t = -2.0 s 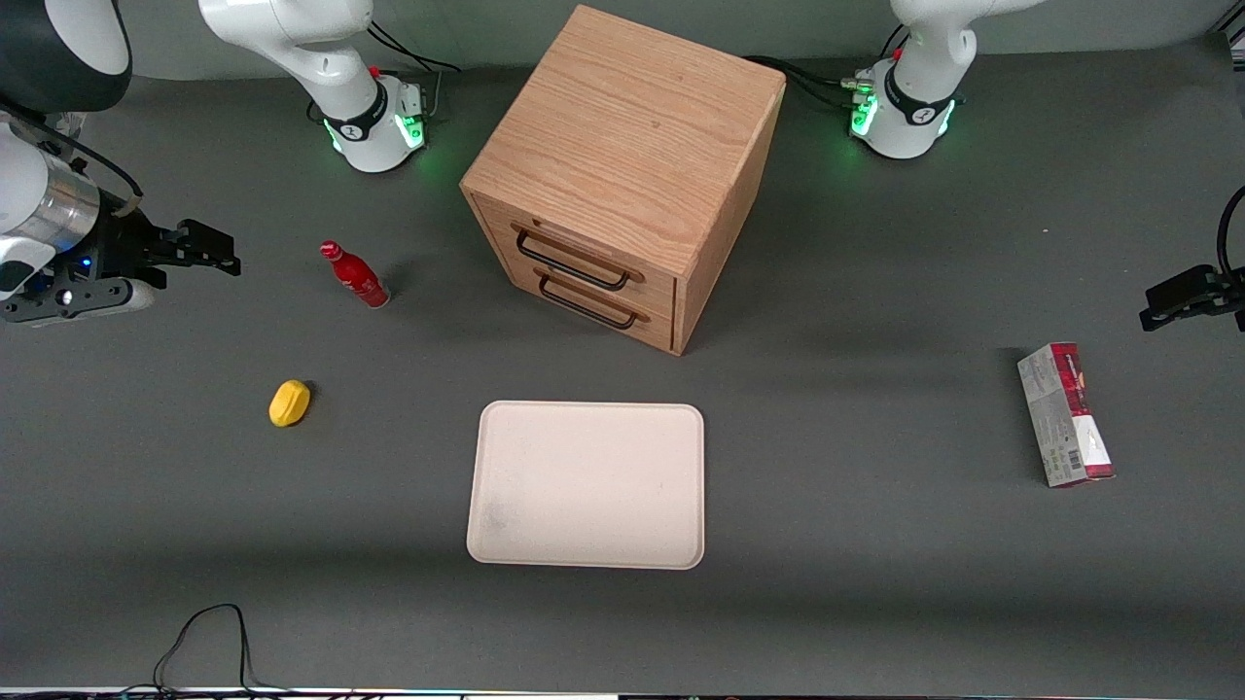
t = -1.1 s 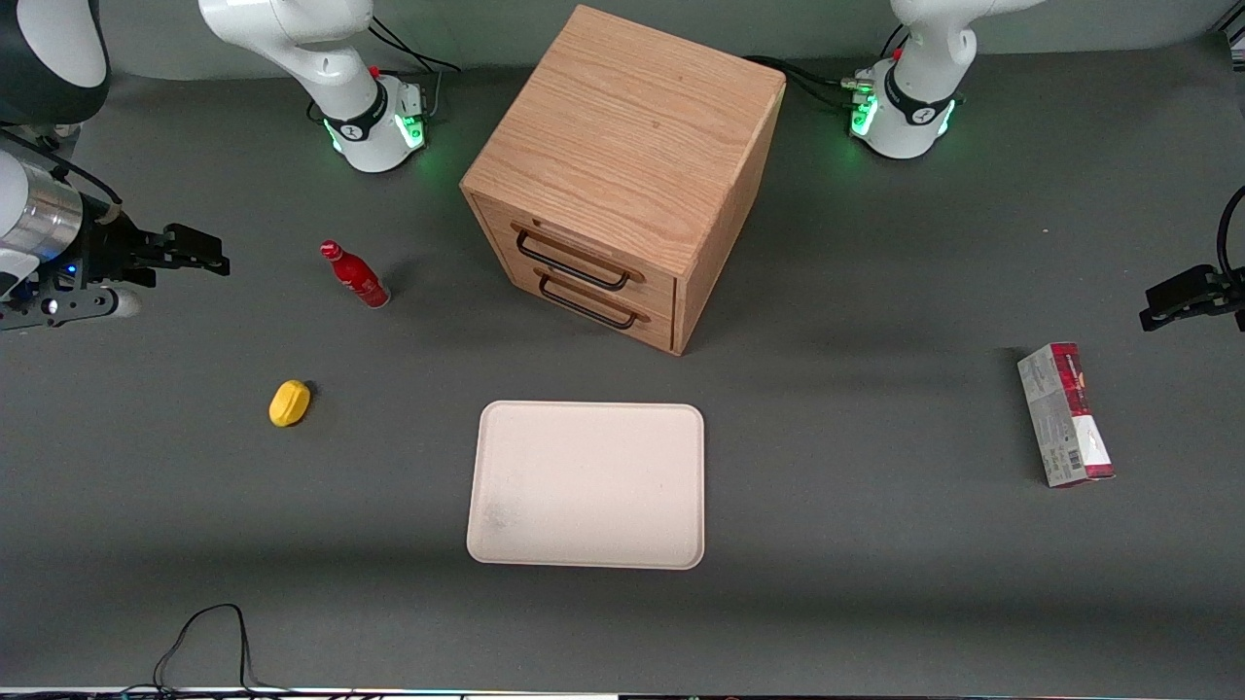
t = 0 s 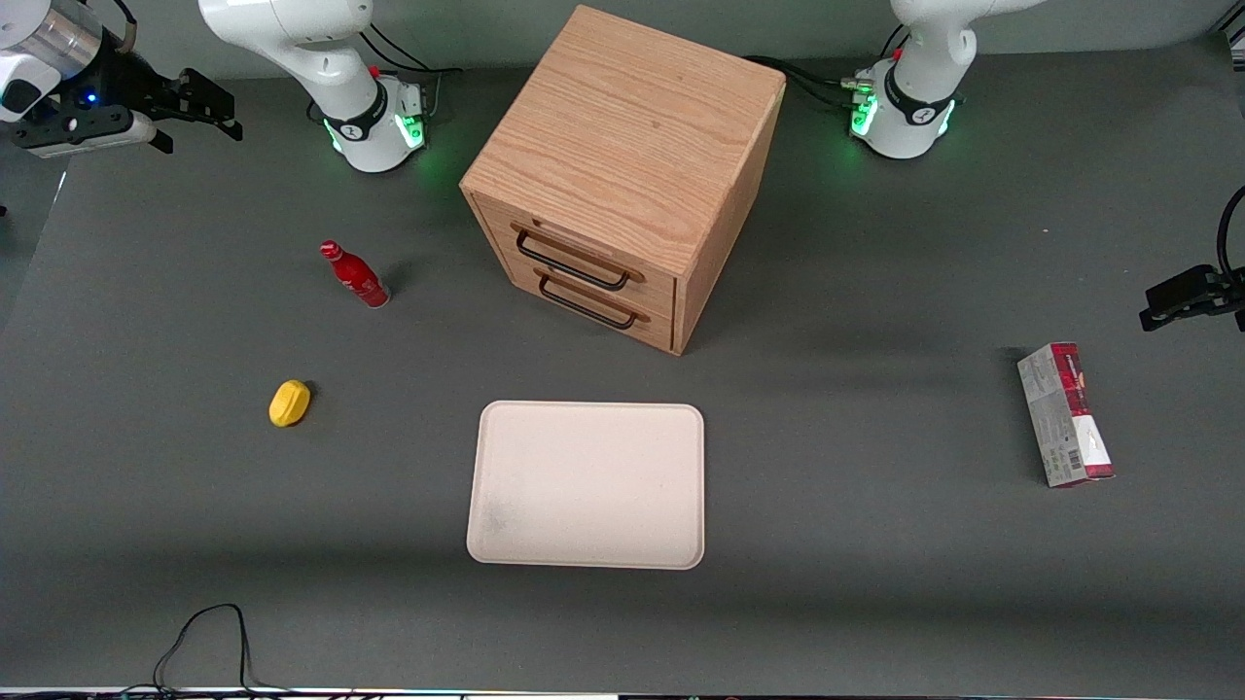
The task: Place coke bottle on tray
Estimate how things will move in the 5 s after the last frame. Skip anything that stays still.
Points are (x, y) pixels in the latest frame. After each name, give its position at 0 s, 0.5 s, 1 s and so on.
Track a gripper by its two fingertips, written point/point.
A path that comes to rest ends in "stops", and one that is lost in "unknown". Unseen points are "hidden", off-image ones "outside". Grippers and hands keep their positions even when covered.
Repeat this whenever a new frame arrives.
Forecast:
red coke bottle: (356, 276) (356, 276) (356, 276) (356, 276) (356, 276) (356, 276) (356, 276) (356, 276) (348, 274) (334, 272) (286, 282)
gripper: (175, 148)/(239, 136) (187, 165)/(250, 153) (246, 226)/(302, 216) (274, 241)/(328, 230) (293, 250)/(344, 240) (300, 255)/(351, 246) (305, 256)/(354, 247) (325, 256)/(342, 253) (323, 256)/(340, 253) (299, 247)/(317, 244) (237, 256)/(258, 253)

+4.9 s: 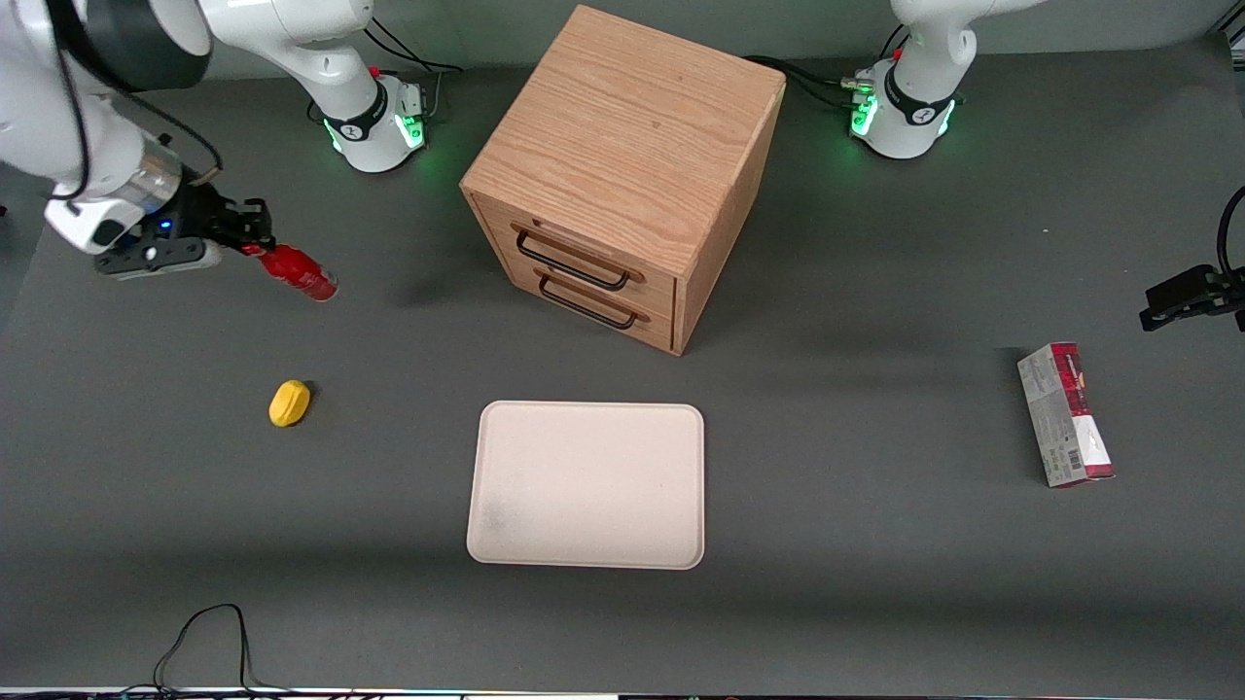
red coke bottle: (296, 270) (254, 323) (342, 398) (425, 474) (465, 503) (485, 512) stops
gripper: (252, 249)/(272, 246) (203, 308)/(226, 305) (289, 388)/(312, 390) (391, 470)/(411, 474) (438, 493)/(457, 498) (458, 500)/(477, 505) (444, 497)/(491, 508) (435, 495)/(493, 509) (401, 465)/(462, 480) (283, 403)/(349, 405) (195, 294)/(260, 288)

